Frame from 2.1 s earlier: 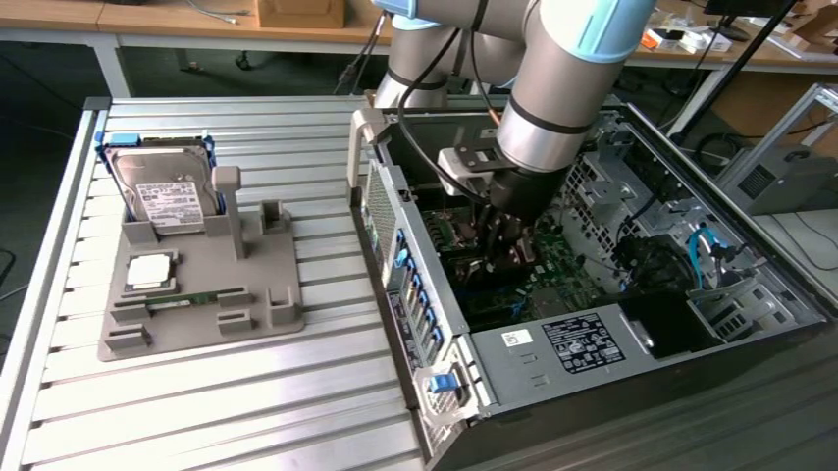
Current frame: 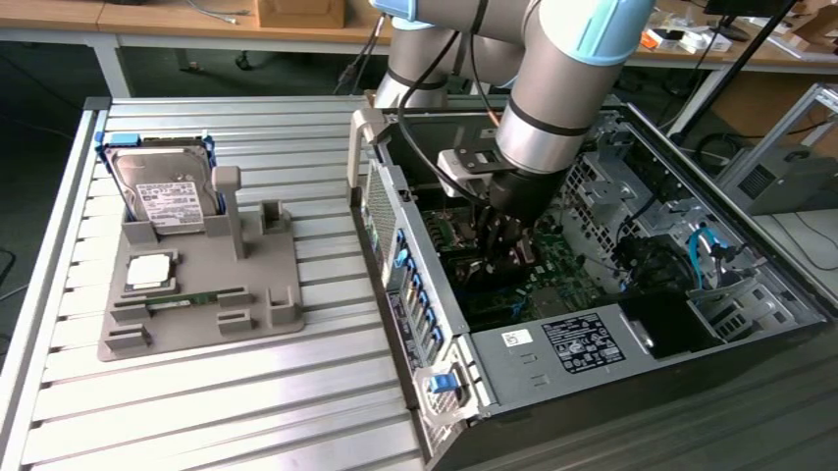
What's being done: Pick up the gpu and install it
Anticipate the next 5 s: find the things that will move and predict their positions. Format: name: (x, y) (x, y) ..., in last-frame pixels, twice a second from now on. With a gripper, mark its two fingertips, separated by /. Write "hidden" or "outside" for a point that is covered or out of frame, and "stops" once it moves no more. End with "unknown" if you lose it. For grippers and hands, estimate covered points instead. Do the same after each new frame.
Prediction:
gripper: (473, 267)/(479, 278) (473, 267)/(478, 278) (471, 260)/(482, 283) (474, 253)/(486, 276) (479, 240)/(492, 264) (486, 240)/(491, 250) (492, 245)/(492, 245) (506, 245)/(506, 245) (521, 245)/(521, 245) (535, 244)/(535, 244) (540, 243)/(540, 243)

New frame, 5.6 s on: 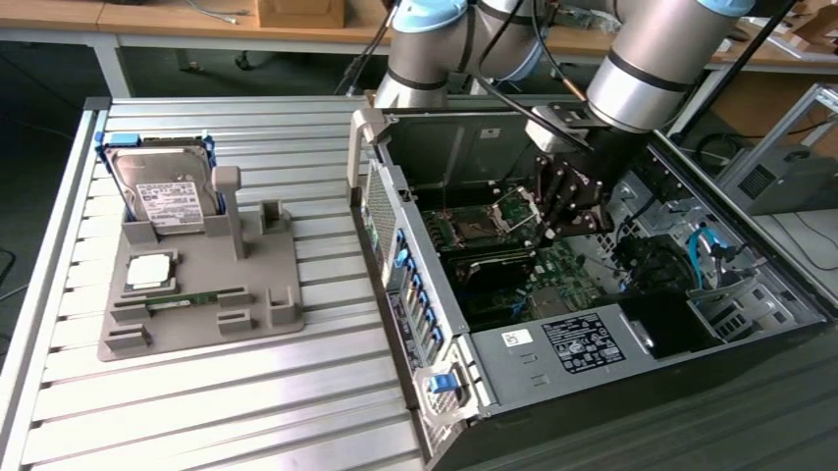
gripper: (538, 243)/(538, 244) (523, 244)/(523, 244) (499, 248)/(499, 248) (474, 254)/(475, 255) (466, 257)/(466, 257) stops

